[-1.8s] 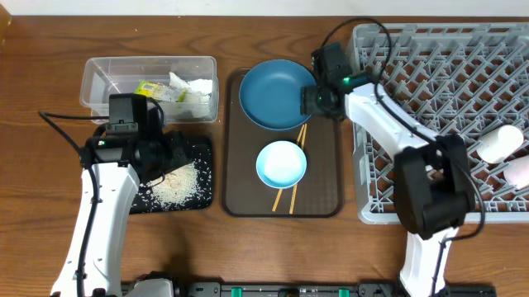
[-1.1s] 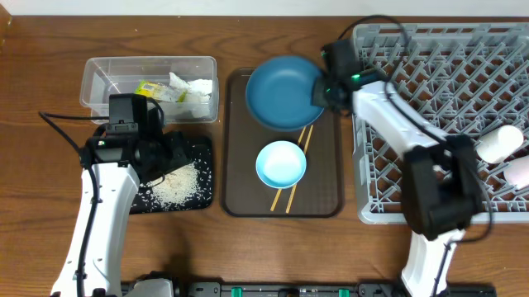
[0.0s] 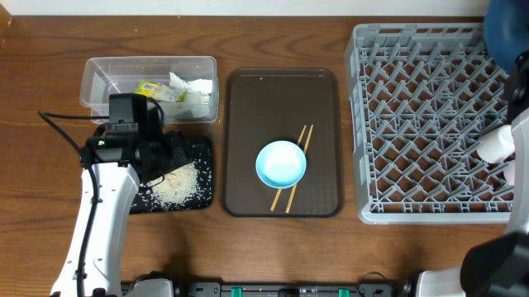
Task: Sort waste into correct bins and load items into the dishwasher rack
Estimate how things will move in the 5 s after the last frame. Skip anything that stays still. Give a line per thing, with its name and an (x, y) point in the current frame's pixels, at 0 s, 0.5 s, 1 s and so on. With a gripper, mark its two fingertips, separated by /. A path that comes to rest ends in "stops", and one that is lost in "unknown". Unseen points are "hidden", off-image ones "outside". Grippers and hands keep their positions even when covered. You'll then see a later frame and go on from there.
dark blue plate: (514, 30) hidden hidden hidden hidden hidden (523, 76) stops
light blue bowl: (281, 164) (281, 164) (281, 164) (281, 164) (281, 164) (281, 164) (281, 164) (280, 164) (291, 142) (359, 64) (450, 37)
robot's right gripper: outside outside outside outside outside (375, 63)/(407, 52) (299, 128)/(323, 118) (289, 159)/(300, 155) (304, 150)/(304, 150) (396, 46)/(396, 46) (490, 32)/(490, 32)

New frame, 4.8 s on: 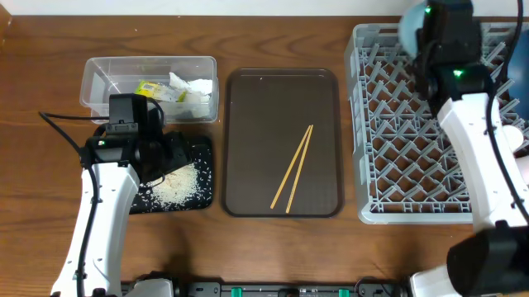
light blue bowl: (420, 30) (484, 46) (491, 63) (480, 71) (457, 80) hidden hidden hidden hidden hidden hidden
robot's left gripper: (171, 163)/(192, 152) (171, 163)/(192, 152) (171, 163)/(192, 152) (171, 163)/(192, 152) (171, 163)/(192, 152) (171, 160)/(195, 149) (234, 145)/(260, 149) (266, 165)/(289, 175) (277, 170)/(292, 178) (273, 168)/(288, 177) (278, 174)/(285, 178)
robot's right gripper: (464, 26)/(464, 26) (507, 37)/(507, 37) (501, 59)/(501, 59) (491, 72)/(491, 72) (457, 92)/(460, 91) (413, 86)/(454, 80) (383, 103)/(429, 96) stops

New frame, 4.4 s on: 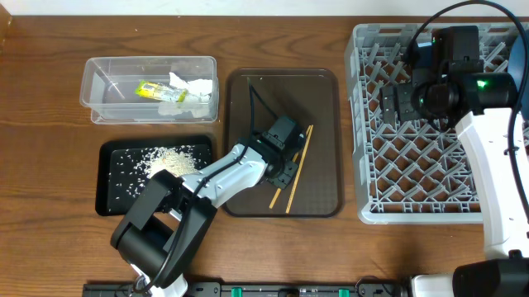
wooden chopstick: (290, 167) (289, 166) (288, 166) (275, 150) (266, 140) (271, 153) stops
wooden chopstick: (300, 169) (302, 170) (304, 172) (304, 172) (304, 172) (304, 172) (304, 172) (304, 172) (304, 172) (302, 170) (304, 155)
robot's left gripper: (273, 168)/(288, 176) (277, 172)/(287, 178) (281, 176)/(282, 176) (258, 156)/(259, 157) (264, 151)/(265, 151) (268, 164)/(273, 165) (257, 168)/(266, 169) (190, 144)/(212, 141) (168, 151)/(191, 144) stops
robot's right gripper: (382, 105)/(427, 98) (382, 105)/(427, 98) (382, 106)/(427, 99) (382, 107)/(427, 100) (382, 108)/(427, 100) (370, 108)/(412, 102) (334, 116)/(375, 109) (294, 138)/(328, 136) (289, 168)/(314, 170) (296, 169)/(302, 170) (302, 166)/(302, 166)

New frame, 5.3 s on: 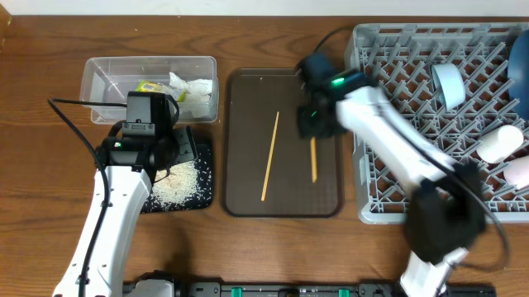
wooden chopstick: (271, 156) (271, 156) (271, 156) (271, 156) (271, 156) (273, 157) (294, 143) (332, 122) (364, 129) (368, 130) (368, 132)
robot's left gripper: (167, 151)/(192, 144) (167, 151)/(192, 143) (167, 151)/(192, 143) (167, 151)/(192, 143) (154, 158)/(180, 149) (151, 160)/(176, 150) (151, 160)/(176, 150) (151, 160)/(176, 150) (151, 160)/(177, 151) (151, 160)/(177, 150) (179, 134)/(206, 130)
robot's right gripper: (316, 126)/(316, 126) (384, 114)/(384, 114) (372, 133)/(381, 133) (337, 86)/(355, 84) (261, 137)/(281, 131) (267, 165)/(281, 163) (289, 166)/(289, 166) (360, 107)/(360, 107) (373, 136)/(373, 136) (367, 136)/(386, 135) (375, 101)/(409, 101)

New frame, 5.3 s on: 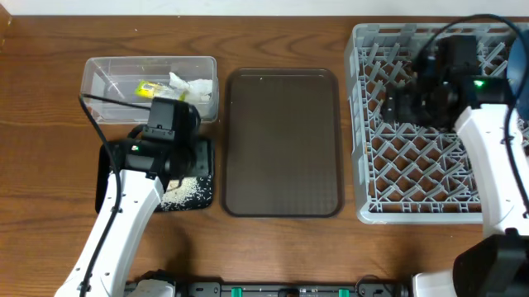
robot's left gripper: (184, 166)/(211, 164) (170, 181)/(202, 180) (151, 191)/(192, 189) (151, 191)/(193, 189) (151, 191)/(193, 189) (151, 191)/(193, 189) (151, 191)/(193, 189) (151, 191)/(193, 189) (151, 191)/(193, 189) (148, 191)/(190, 189) (152, 173)/(190, 171)
robot's right gripper: (383, 111)/(421, 115) (387, 122)/(429, 127) (398, 165)/(445, 168) (394, 192)/(441, 196) (400, 185)/(449, 189) (398, 167)/(449, 165) (388, 169)/(435, 167) stops

